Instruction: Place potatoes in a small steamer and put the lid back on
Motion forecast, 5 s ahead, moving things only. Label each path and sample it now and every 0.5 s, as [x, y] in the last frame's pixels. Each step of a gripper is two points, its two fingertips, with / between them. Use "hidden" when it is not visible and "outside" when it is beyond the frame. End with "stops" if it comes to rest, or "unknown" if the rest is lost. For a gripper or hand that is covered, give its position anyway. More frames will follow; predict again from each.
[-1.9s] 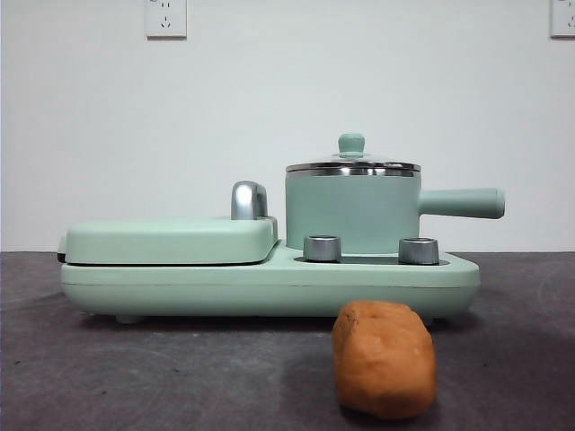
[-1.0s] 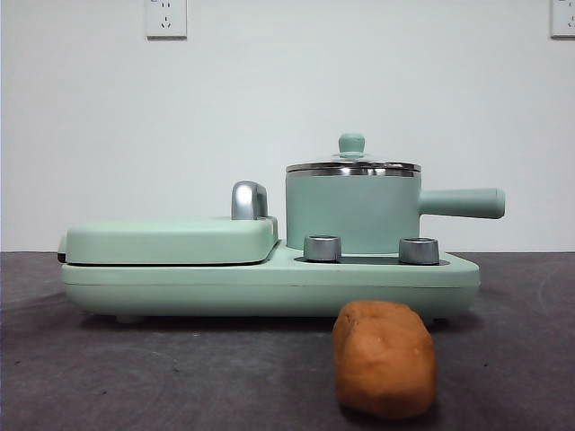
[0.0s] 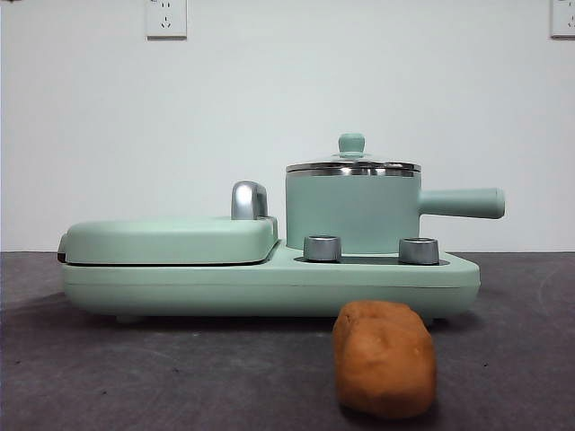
glass lid with green knob: [353, 159] [353, 159] [353, 159] [353, 159] [353, 159] [353, 159] [353, 159] [353, 159] [352, 151] [350, 118] [320, 89]
left gripper: outside [72, 61]/[112, 0] [134, 70]/[185, 0] [226, 90]/[285, 38] [290, 118]/[349, 93] [321, 144]/[377, 132] [334, 153]/[378, 145] [340, 152]/[372, 147] [343, 142]/[368, 139] [339, 104]/[365, 100] [308, 72]/[336, 67]

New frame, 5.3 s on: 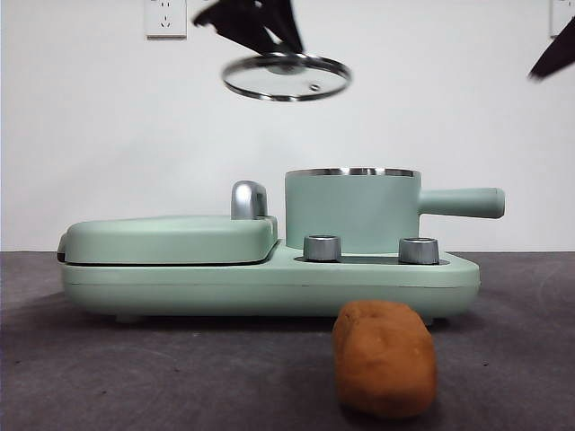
glass lid with green knob: [287, 75] [230, 78] [209, 83] [209, 83] [209, 83] [209, 83] [216, 83] [245, 80] [306, 64] [333, 100] [353, 143]
orange-brown potato: [385, 359] [384, 359] [378, 360] [347, 182] [356, 159] [367, 172] hidden hidden hidden hidden hidden
left gripper: [274, 58]/[302, 53] [221, 60]/[248, 58] [199, 64]/[227, 62] [199, 64]/[227, 62] [199, 64]/[227, 62] [199, 64]/[227, 62] [206, 63]/[234, 62] [235, 57]/[264, 55] [296, 41]/[325, 37] [325, 80]/[352, 76] [346, 127]/[370, 124]
right gripper: [531, 77]/[573, 121] [337, 186]/[469, 225] [298, 369]/[419, 358] [311, 189]/[375, 178] [329, 164]/[374, 159] [336, 176]/[379, 177] [333, 106]/[389, 118] outside outside outside outside

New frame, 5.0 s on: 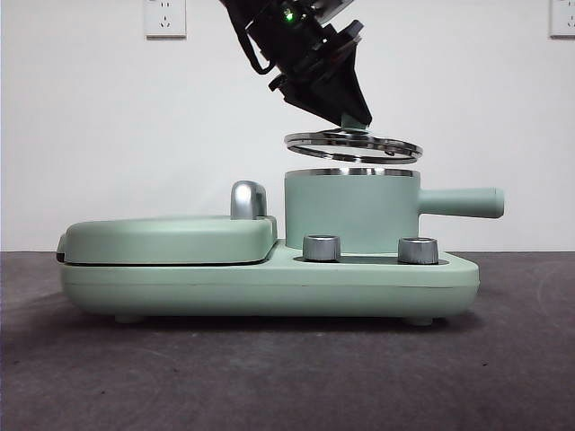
glass lid with green knob: [353, 144] [349, 142] [353, 159] stops
left gripper: [347, 127]/[370, 124] [341, 129]/[363, 125] [344, 150]/[367, 146] [343, 150]/[367, 146] [334, 145]/[368, 131] [273, 56]/[319, 0] outside outside outside outside outside

